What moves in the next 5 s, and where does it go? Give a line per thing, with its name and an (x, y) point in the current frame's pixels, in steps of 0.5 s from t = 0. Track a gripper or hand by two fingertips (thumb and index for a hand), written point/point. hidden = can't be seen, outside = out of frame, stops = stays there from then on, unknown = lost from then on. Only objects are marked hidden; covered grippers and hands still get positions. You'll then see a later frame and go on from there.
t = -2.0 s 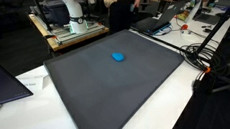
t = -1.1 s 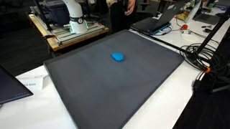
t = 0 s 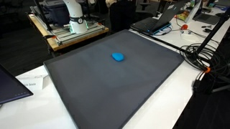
teal spoon: (128, 0) (128, 0) (125, 0) (123, 2) (123, 4) (128, 13) (130, 23) (129, 29) (128, 37) (128, 41) (128, 40)
human hand on the right: (129, 0)/(130, 2) (129, 0)/(129, 2) (127, 1)/(127, 3) (128, 5)/(128, 9) (134, 8)/(134, 13) (138, 7)/(137, 11) (138, 7)/(137, 11) (140, 8)/(139, 12) (140, 6)/(141, 10) outside outside
gripper: outside outside outside outside outside (126, 0)/outside (127, 15)/(132, 14) (127, 15)/(133, 14) (127, 26)/(132, 25) (127, 30)/(132, 31) (129, 27)/(132, 29)

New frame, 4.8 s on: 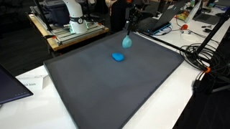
teal spoon: (127, 40) (128, 39) (129, 41) (125, 43) (124, 45) (124, 47) (123, 48) (123, 50) (123, 51) (117, 54) (110, 51)
gripper: (128, 28)/(132, 30) (131, 26)/(134, 28) (133, 29)/(135, 31) (127, 32)/(131, 32) (124, 35)/(129, 34) (121, 39)/(126, 36) (117, 42)/(122, 37) (115, 47)/(120, 41) (115, 48)/(119, 42) (109, 52)/(113, 46) (99, 50)/(103, 43)

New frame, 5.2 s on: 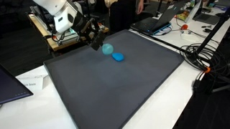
teal spoon: (107, 48) (108, 40) (113, 33) (116, 32) (117, 32) (120, 26) (127, 18) (131, 19) (132, 27) (130, 36) (126, 42)
gripper: (96, 46)/(100, 39) (97, 33)/(102, 28) (103, 24)/(108, 20) (111, 20)/(115, 18) (110, 21)/(114, 19) (114, 15)/(117, 15) outside/(127, 1) (133, 3)/(131, 5) (137, 14)/(135, 14) (133, 26)/(132, 24) (126, 35)/(127, 32)

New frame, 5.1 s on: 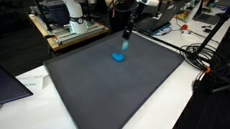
teal spoon: (125, 43) (124, 43) (122, 46) (121, 49) (122, 50) (122, 51) (123, 52) (123, 54) (123, 55) (123, 55) (121, 56)
human hand on the left: outside outside outside outside (120, 1)/(117, 4) (117, 2)/(115, 6) (113, 3)/(112, 8) (108, 5)/(109, 10) (108, 3)/(108, 8) (107, 1)/(106, 4) outside
human hand on the right: outside outside outside (140, 5)/(140, 9) (139, 3)/(139, 6) (138, 3)/(138, 6) (136, 3)/(136, 7) (135, 4)/(135, 8) outside (132, 4)/(132, 8) (132, 4)/(131, 8)
gripper: (126, 35)/(127, 32) (126, 35)/(127, 32) (126, 38)/(126, 35) (126, 42)/(127, 40) (128, 44)/(129, 42) (129, 47)/(130, 44) (129, 49)/(131, 46) (130, 51)/(133, 48) (130, 53)/(133, 50) (129, 52)/(132, 49) (125, 50)/(128, 46)

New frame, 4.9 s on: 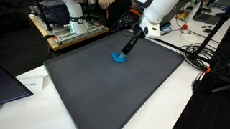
blue dough lump: (119, 58) (114, 60) (111, 61) stops
teal spoon: (123, 55) (117, 57) (113, 58) (114, 57) (116, 54) (118, 55) (117, 52) (118, 47) (119, 41) (120, 36) (124, 38)
human hand on the right: (132, 4)/(131, 8) outside outside outside outside (135, 3)/(135, 6) (134, 5)/(133, 9) (135, 5)/(134, 10) (137, 6)/(136, 10) (139, 6)/(138, 10) outside
gripper: (126, 50)/(129, 47) (120, 51)/(123, 47) (113, 52)/(117, 48) (113, 51)/(116, 46) (114, 48)/(117, 43) (115, 47)/(119, 42) (113, 43)/(118, 40) (117, 29)/(121, 29) (123, 20)/(126, 22) (123, 20)/(126, 22) (130, 17)/(131, 20)

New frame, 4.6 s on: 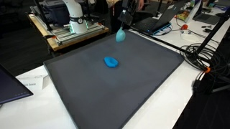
teal spoon: (121, 34) (124, 38) (128, 42) (128, 48) (127, 54) (126, 57) (124, 58) (122, 60) (121, 61) stops
gripper: (124, 19)/(126, 21) (132, 18)/(132, 21) (135, 29)/(134, 31) (136, 38)/(134, 40) (135, 45)/(133, 46) (133, 49)/(131, 48) (129, 52)/(129, 50) (127, 53)/(128, 50) (123, 54)/(126, 51) (120, 55)/(124, 52) (118, 55)/(122, 51)

